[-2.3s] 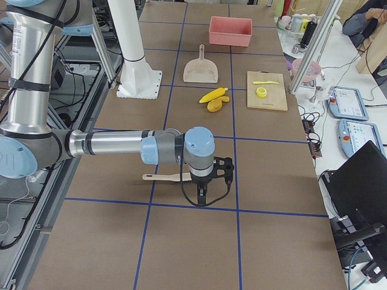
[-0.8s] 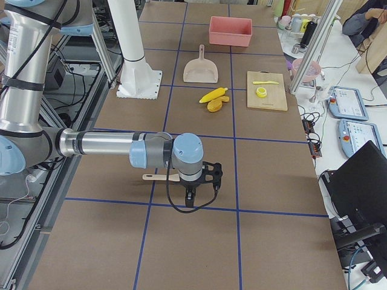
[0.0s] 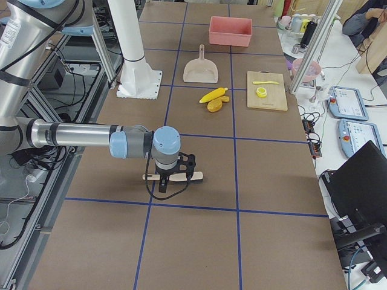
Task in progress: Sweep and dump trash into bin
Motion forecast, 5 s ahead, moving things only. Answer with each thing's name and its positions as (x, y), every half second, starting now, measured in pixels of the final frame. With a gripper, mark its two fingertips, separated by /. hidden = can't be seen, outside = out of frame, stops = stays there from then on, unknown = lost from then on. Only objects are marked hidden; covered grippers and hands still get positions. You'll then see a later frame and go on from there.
beige hand brush: (174, 178) (174, 178) (174, 178) (174, 178) (174, 178) (181, 176) (191, 174) (209, 169) (216, 159) (218, 146) (220, 136)
robot's left gripper: outside/(214, 1) outside outside outside/(213, 2) (220, 13)/(209, 15) (220, 26)/(208, 26) (215, 39)/(203, 39) (209, 50)/(197, 51) (202, 55)/(190, 55) stops
robot's right gripper: (167, 169)/(164, 188) (161, 166)/(159, 184) (160, 169)/(158, 187) (161, 171)/(158, 188) (158, 175)/(156, 185) (156, 177)/(155, 182) (174, 170)/(173, 175) (193, 164)/(192, 170) (198, 161)/(197, 167) (198, 144)/(198, 150) (199, 134)/(198, 139)

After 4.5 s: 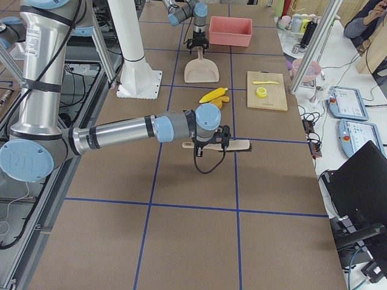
beige hand brush: (218, 146) (220, 135) (217, 125) (213, 115) (211, 111) (210, 109) (210, 112) (207, 107) (204, 102) (201, 102) (203, 97)
beige dustpan: (201, 68) (201, 68) (205, 68) (209, 67) (214, 70) (220, 75) (218, 78) (216, 79) stops
robot's left gripper: (202, 56)/(190, 56) (203, 58)/(191, 58) (199, 57)/(195, 57) (204, 53)/(200, 53) (213, 56)/(209, 56) (217, 62)/(213, 62) (214, 65)/(210, 65) (213, 65)/(209, 65) stops
robot's right gripper: (198, 143)/(198, 149) (199, 133)/(199, 139) (196, 123)/(196, 128) (194, 112)/(194, 117) (194, 106)/(194, 111) (196, 106)/(196, 110) (198, 112)/(198, 117) (197, 106)/(197, 110) (193, 102)/(193, 106) (186, 103)/(187, 107) (186, 99)/(187, 103)

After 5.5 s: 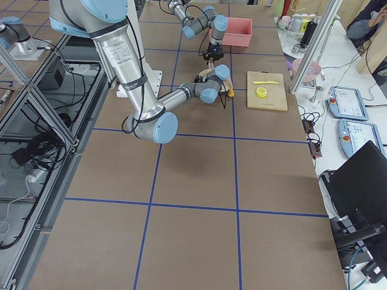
beige hand brush: (206, 91) (207, 84) (217, 87) (227, 91) (238, 95) (245, 123) (228, 137) (210, 149) (191, 162) (183, 169) (181, 172)
beige dustpan: (215, 80) (215, 80) (215, 79) (215, 79) (215, 78) (220, 73) (227, 54) (234, 33) (240, 12) (232, 7) (224, 9)
yellow toy corn cob: hidden hidden hidden hidden (210, 75) (215, 71) (222, 52) (230, 32) (237, 12) (229, 6) (222, 6)
yellow-brown toy potato: hidden hidden hidden hidden hidden (212, 77) (221, 58) (231, 37) (242, 16) (235, 10) (228, 10)
toy ginger root: (230, 91) (228, 89) hidden hidden hidden (235, 77) (240, 58) (245, 36) (250, 14) (241, 8) (233, 9)
robot's left gripper: (211, 66)/(207, 66) (211, 66)/(207, 66) (211, 66)/(206, 66) (211, 66)/(207, 66) (213, 67)/(208, 67) (215, 64)/(210, 64) (224, 45)/(220, 46) (229, 25)/(226, 27) (224, 9)/(222, 11) (209, 3)/(208, 5) (204, 4)/(203, 5)
robot's right gripper: (192, 89)/(192, 93) (192, 83)/(193, 86) (193, 80)/(194, 84) (202, 79)/(202, 83) (221, 91)/(220, 95) (226, 119)/(225, 124) (213, 136)/(213, 141) (188, 146)/(188, 151) (169, 162)/(169, 167) (164, 168)/(164, 174) (161, 168)/(161, 173)

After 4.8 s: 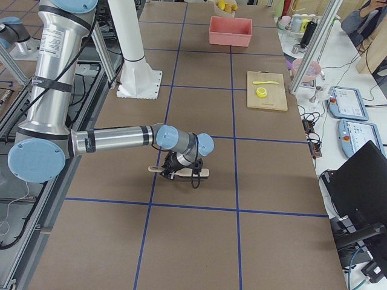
beige dustpan: (224, 7) (222, 11) (220, 14) (216, 16) (213, 16) (215, 13) (217, 9) (226, 7) (238, 5) (237, 13) (226, 32)
yellow toy corn cob: (222, 5) (222, 9) (221, 13) (220, 18) (221, 22) (228, 26) (235, 31) (237, 31) (237, 31) hidden hidden
yellow-brown toy potato: (228, 8) (229, 13) (229, 19) (227, 24) (228, 28) (235, 29) (242, 31) stops
toy ginger root: (233, 7) (233, 13) (233, 16) hidden hidden hidden (221, 31) (221, 31) (221, 31) hidden hidden
robot's left gripper: (205, 3)/(204, 5) (205, 5)/(205, 6) (201, 6)/(201, 7) (196, 6)/(196, 7) (201, 7)/(201, 8) (204, 3)/(204, 5) outside outside outside outside/(219, 1) (214, 20)/(210, 21)
robot's right gripper: (162, 169)/(161, 174) (161, 166)/(161, 171) (165, 164)/(165, 170) (169, 158)/(169, 174) (185, 161)/(185, 178) (197, 173)/(197, 193) (198, 202)/(200, 224) (201, 205)/(201, 227) (202, 192)/(202, 213) (203, 190)/(204, 211) (205, 183)/(205, 204)

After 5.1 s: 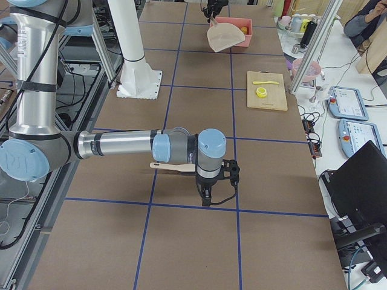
beige dustpan: (224, 35) (216, 43) (207, 52) (199, 60) (195, 62) stops
robot's left gripper: (212, 24)/(208, 25) (204, 40)/(199, 41) (197, 49)/(193, 50) (195, 50)/(191, 50) (193, 52)/(188, 52) (193, 52)/(188, 52) (196, 50)/(185, 50) (201, 44)/(189, 46) (215, 26)/(207, 30) (221, 5)/(217, 10) outside/(212, 1)

